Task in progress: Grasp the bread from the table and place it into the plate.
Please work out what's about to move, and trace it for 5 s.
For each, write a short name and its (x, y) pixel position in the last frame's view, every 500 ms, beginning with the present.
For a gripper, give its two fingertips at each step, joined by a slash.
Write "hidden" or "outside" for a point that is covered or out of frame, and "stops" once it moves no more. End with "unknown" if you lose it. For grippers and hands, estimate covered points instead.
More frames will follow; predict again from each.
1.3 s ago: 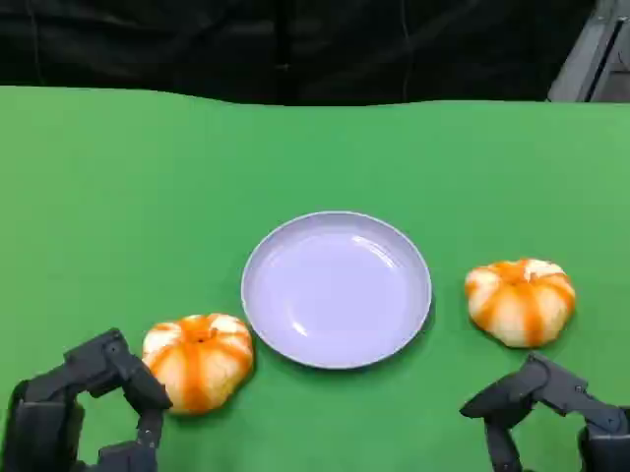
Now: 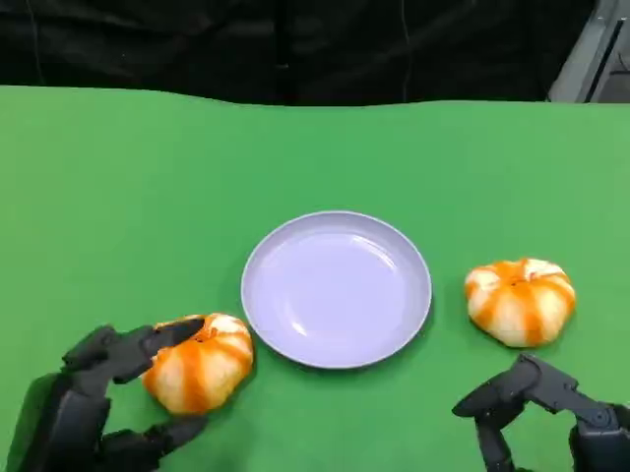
orange-striped bread bun: (198, 363) (198, 363) (198, 363) (203, 366) (208, 361) (217, 321) (265, 283) (299, 272) (322, 278) (336, 295) (344, 315)
left gripper: (206, 421)/(204, 322) (215, 435)/(231, 302) (226, 424)/(244, 308) (222, 415)/(238, 329) (219, 402)/(232, 339) (226, 370)/(239, 305) (266, 333)/(285, 266) (297, 322)/(320, 257) (320, 325)/(343, 264) (323, 331)/(358, 259) (311, 336)/(363, 246)
right gripper: (482, 412)/(453, 411) (475, 410)/(444, 408) (476, 412)/(443, 410) (477, 413)/(444, 411) (477, 413)/(444, 412) (477, 413)/(444, 412) (476, 413)/(442, 411) (474, 414)/(440, 412) (470, 418)/(435, 415) (467, 422)/(431, 419) (466, 424)/(428, 421)

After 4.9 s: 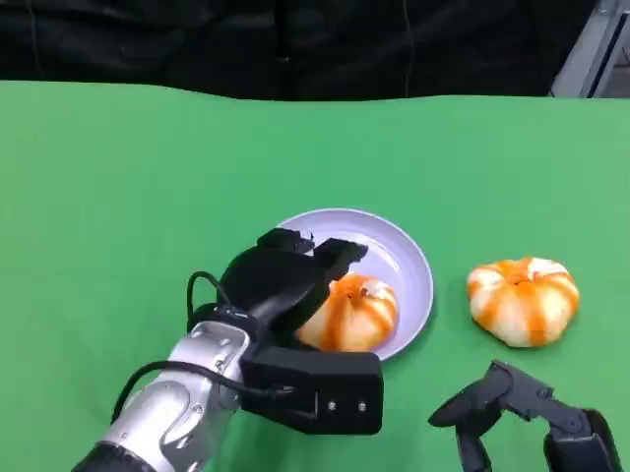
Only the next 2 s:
left gripper: (317, 337)/(366, 250) (284, 321)/(338, 236) (244, 313)/(274, 252) (201, 346)/(222, 314) (157, 388)/(175, 387)
right gripper: (466, 424)/(428, 421) (466, 424)/(428, 422) (466, 422)/(429, 419) (472, 420)/(436, 418) (479, 418)/(443, 416)

